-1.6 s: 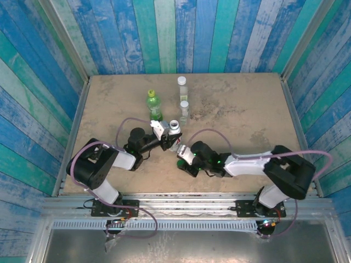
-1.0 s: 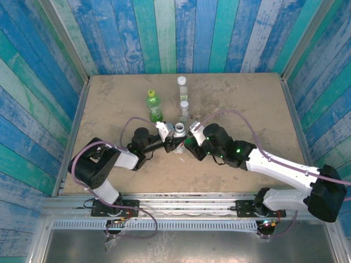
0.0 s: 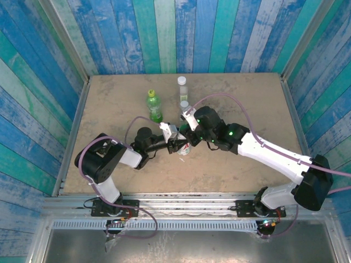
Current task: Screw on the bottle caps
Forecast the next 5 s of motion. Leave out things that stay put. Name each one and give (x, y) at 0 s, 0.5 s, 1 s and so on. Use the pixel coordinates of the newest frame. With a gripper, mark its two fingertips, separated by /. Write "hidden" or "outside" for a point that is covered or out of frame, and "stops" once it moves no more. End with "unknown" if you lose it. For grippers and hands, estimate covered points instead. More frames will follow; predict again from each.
white AD drink bottle: (184, 141) (184, 141) (184, 141) (184, 141) (184, 141) (184, 141) (185, 141) (185, 141) (186, 144) (188, 146) (188, 147)
green bottle cap: (184, 128) (184, 128) (184, 128) (184, 129) (184, 129) (184, 129) (185, 130) (185, 130) (187, 132) (189, 134) (190, 135)
robot's left gripper: (186, 131)/(190, 140) (186, 131)/(190, 140) (187, 131)/(190, 140) (187, 131)/(191, 140) (188, 131)/(191, 140) (188, 131)/(191, 140) (188, 131)/(191, 140) (188, 131)/(191, 140) (193, 136)/(194, 146) stops
robot's right gripper: (181, 132)/(188, 126) (180, 131)/(187, 125) (180, 132)/(187, 126) (182, 133)/(193, 123) (186, 126)/(194, 121) (185, 127)/(190, 123) (186, 127)/(187, 126) (188, 138)/(193, 134) (192, 141)/(195, 130) (189, 141)/(191, 129) (189, 141)/(190, 133)

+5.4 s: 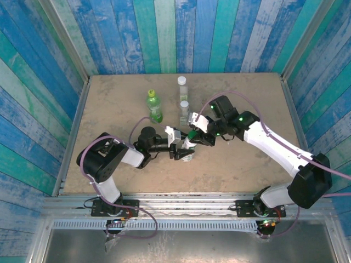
green bottle cap: (192, 135) (192, 136) (192, 137) (192, 136) (194, 135) (195, 138) (194, 144) (194, 146) stops
robot's left gripper: (192, 138)/(194, 151) (193, 140)/(194, 149) (193, 140)/(194, 150) (193, 140)/(194, 149) (193, 136)/(197, 145) (192, 137)/(196, 146) (190, 143)/(193, 153) stops
robot's right gripper: (191, 141)/(192, 133) (190, 142)/(191, 135) (193, 144)/(195, 132) (192, 141)/(193, 133) (193, 136)/(198, 132) (197, 137)/(207, 130) (201, 148)/(201, 135) (197, 150)/(194, 140) (195, 150)/(193, 140) (195, 152)/(193, 142) (193, 149)/(194, 141)

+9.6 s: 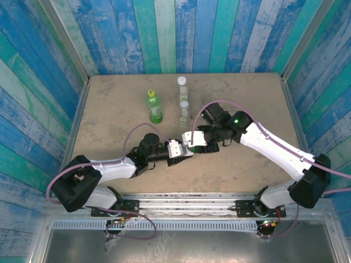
white AD drink bottle: (182, 151) (182, 149) (183, 148) (184, 147) (185, 148) (186, 147) (193, 134) (200, 120) (206, 108) (208, 103) (208, 103)
green bottle cap: (194, 147) (193, 145) (191, 142) (189, 138) (188, 135) (188, 135) (193, 122) (201, 108) (208, 95) (211, 90) (211, 90)
robot's left gripper: (190, 146)/(192, 156) (190, 146)/(192, 156) (190, 146)/(192, 156) (188, 138)/(191, 148) (189, 138)/(192, 148) (189, 137)/(192, 148) (173, 134)/(183, 150) (159, 129)/(174, 141) (158, 129)/(173, 141) (147, 125)/(164, 133) (115, 118)/(134, 118)
robot's right gripper: (195, 152)/(192, 142) (194, 151)/(193, 142) (192, 150)/(194, 142) (194, 141)/(200, 127) (187, 143)/(191, 129) (185, 140)/(187, 132) (189, 128)/(193, 121) (203, 107)/(210, 103) (205, 92)/(212, 89) (202, 92)/(219, 85) (224, 109)/(245, 102)

